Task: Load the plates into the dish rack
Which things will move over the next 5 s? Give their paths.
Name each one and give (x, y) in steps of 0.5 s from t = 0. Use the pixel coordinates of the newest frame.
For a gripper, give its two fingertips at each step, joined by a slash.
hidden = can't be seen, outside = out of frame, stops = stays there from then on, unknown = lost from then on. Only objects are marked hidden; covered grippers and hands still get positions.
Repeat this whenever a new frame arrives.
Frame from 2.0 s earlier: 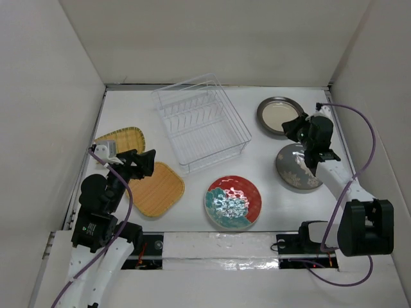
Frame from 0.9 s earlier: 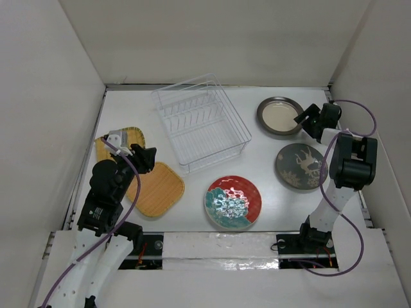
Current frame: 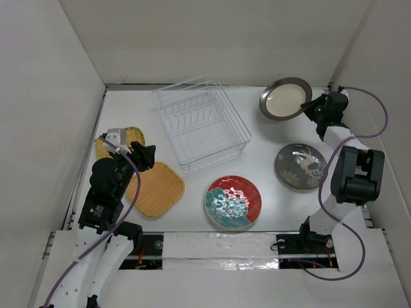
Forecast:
dark-rimmed cream plate: (286, 99) (227, 53) (221, 80) hidden (215, 96) (216, 96) (216, 96) (216, 96) hidden (216, 96) hidden
red and teal floral plate: (233, 202) (233, 202) (233, 202) (233, 202) (233, 202) (233, 202) (233, 202) (221, 184) (211, 132) (205, 89) hidden
robot's right gripper: (301, 104)/(301, 104) (246, 51)/(246, 51) (233, 71)/(233, 71) (224, 88)/(224, 88) (217, 92)/(235, 89) (252, 153)/(255, 153) (250, 197)/(260, 199) (242, 198)/(242, 198) (241, 168)/(241, 168) (224, 79)/(224, 79) (215, 84)/(215, 84)

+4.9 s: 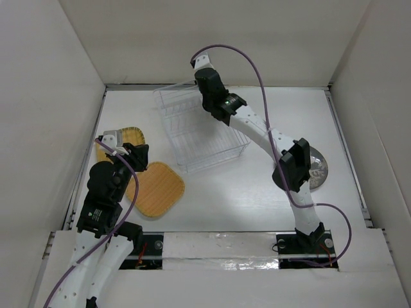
grey reindeer plate: (302, 167) (302, 167) (302, 167) (302, 167) (302, 167) (299, 164) (300, 149) (304, 126) (218, 76) (198, 79) hidden
robot's left gripper: (143, 144)/(147, 144) (143, 144)/(147, 144) (143, 144)/(147, 144) (143, 145)/(147, 145) (146, 148)/(150, 149) (148, 149)/(153, 149) stops
robot's right gripper: (218, 82)/(218, 82) (209, 90)/(209, 90) (207, 90)/(221, 87) (295, 104)/(295, 104) (329, 164)/(337, 180) (313, 168)/(320, 183) (310, 166)/(310, 166) (321, 138)/(321, 138) (239, 64)/(239, 64) (208, 73)/(208, 73) (206, 76)/(206, 76)

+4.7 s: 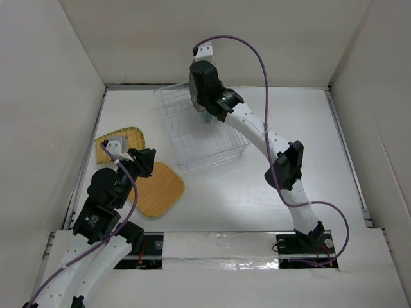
grey reindeer plate: (200, 84) hidden hidden hidden (187, 105) stops
orange square woven plate: (155, 189) (155, 189) (155, 189) (155, 189) (155, 189) (154, 189) (157, 191) (167, 160) (188, 88) (205, 61) (199, 73)
robot's left gripper: (150, 148)/(155, 149) (150, 148)/(154, 148) (150, 148)/(154, 148) (150, 148)/(154, 148) (148, 149)/(152, 149) (144, 150)/(148, 150) stops
robot's right gripper: (210, 74)/(210, 74) (199, 88)/(199, 88) (194, 95)/(194, 95) (188, 104)/(202, 100) (193, 151)/(194, 151) (179, 188)/(187, 190) (179, 190)/(179, 190) (179, 164)/(179, 164) (209, 84)/(210, 84) (213, 64)/(214, 64) (207, 70)/(208, 70)

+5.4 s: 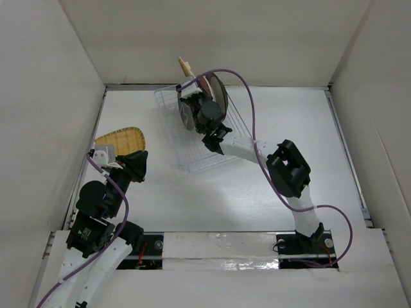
orange square woven plate: (193, 80) (193, 89) (196, 100) (199, 103) stops
yellow green-edged bamboo plate: (120, 145) (120, 145) (120, 145) (120, 145) (120, 145) (120, 145) (120, 145) (129, 137) (139, 129) (153, 122) (158, 101)
robot's left gripper: (142, 150)/(146, 150) (141, 150)/(145, 150) (142, 150)/(146, 150) (146, 147)/(157, 144) (131, 162)/(136, 152) (116, 174)/(118, 157) (121, 161)/(121, 153) (122, 158)/(122, 157) (115, 145)/(115, 144) (141, 137)/(142, 137) (145, 138)/(154, 136)
robot's right gripper: (194, 79)/(195, 78) (197, 93)/(197, 92) (199, 103)/(201, 103) (207, 102)/(222, 103) (232, 92)/(241, 92) (226, 98)/(235, 96) (217, 105)/(226, 103) (217, 105)/(217, 105) (176, 128)/(190, 117) (175, 119)/(188, 108) (178, 126)/(178, 126)

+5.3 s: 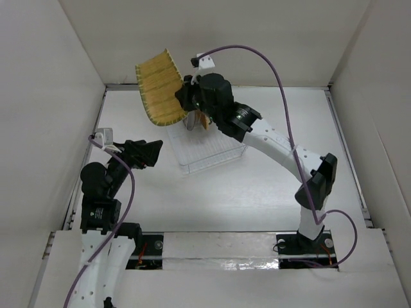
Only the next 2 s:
yellow green-edged bamboo plate: (162, 88) (173, 95) (176, 106) hidden (168, 109)
robot's left gripper: (144, 140)/(161, 140) (130, 145)/(149, 145) (129, 146)/(148, 145) (131, 146)/(149, 145) (132, 146)/(150, 145)
robot's right gripper: (177, 92)/(178, 92) (189, 101)/(189, 101) (188, 102)/(188, 102) (187, 103)/(187, 103) (177, 114)/(185, 110)

